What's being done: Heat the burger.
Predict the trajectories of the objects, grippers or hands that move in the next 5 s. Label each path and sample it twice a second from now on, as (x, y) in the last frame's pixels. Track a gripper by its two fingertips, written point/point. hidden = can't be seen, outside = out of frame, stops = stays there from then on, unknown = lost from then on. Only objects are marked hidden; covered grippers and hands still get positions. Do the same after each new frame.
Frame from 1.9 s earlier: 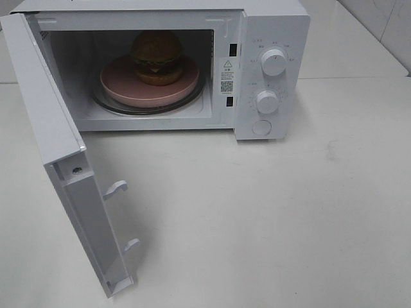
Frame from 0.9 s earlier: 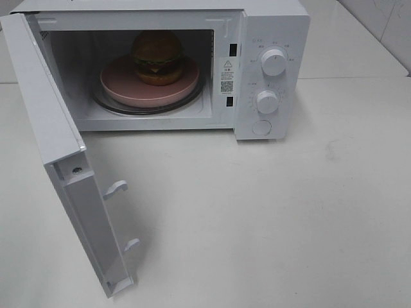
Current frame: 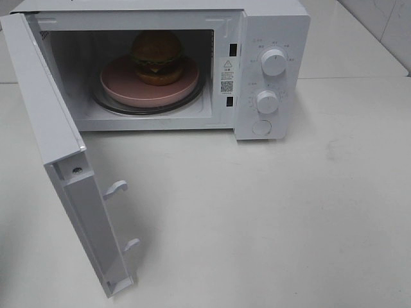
white microwave door: (64, 145) (64, 145) (77, 139) (91, 133) (104, 128) (126, 104) (133, 88) (134, 81) stops
left gripper: outside outside outside outside (64, 118)/(66, 124) (97, 89)/(101, 96) (131, 80)/(135, 87) (153, 68)/(158, 74) (169, 63)/(173, 68) (181, 78)/(186, 83) (194, 94)/(200, 98)

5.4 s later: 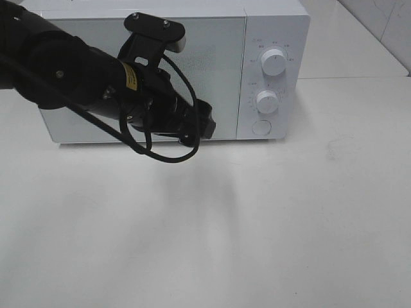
left gripper: (204, 106)/(210, 110) (159, 166)/(166, 170) (73, 174)/(81, 167) outside outside outside outside outside outside outside outside

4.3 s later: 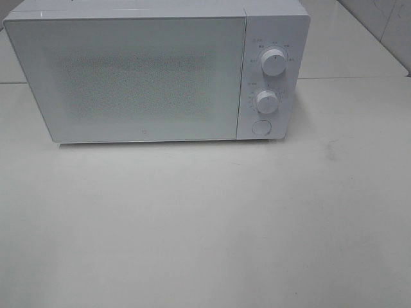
right gripper: outside outside outside outside outside outside outside (399, 66)/(410, 69) (381, 97)/(410, 102) (338, 119)/(377, 127) (294, 120)/(338, 129)

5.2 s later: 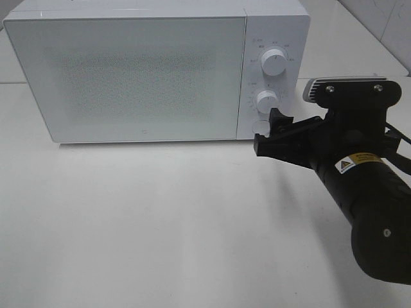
right gripper: (274, 114)/(319, 121) (250, 110)/(291, 117) (245, 104)/(285, 107) (245, 97)/(285, 99) (247, 96)/(286, 97) (245, 101)/(284, 102) (254, 101)/(279, 102) (255, 100)/(279, 103) (256, 99)/(279, 104) (260, 96)/(272, 109) (265, 92)/(266, 114)

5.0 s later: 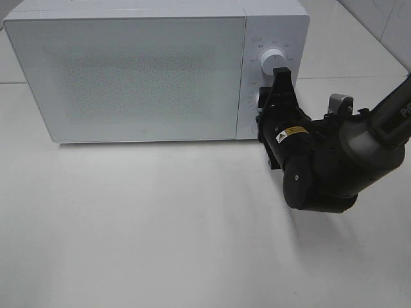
right gripper: (265, 92)/(266, 114) (270, 91)/(262, 113) (271, 91)/(261, 113) (270, 91)/(261, 113) (270, 91)/(261, 113) (258, 92)/(251, 127) (258, 117)/(251, 151) (262, 147)/(253, 178) (266, 177)/(256, 205) (334, 170)/(315, 204) outside

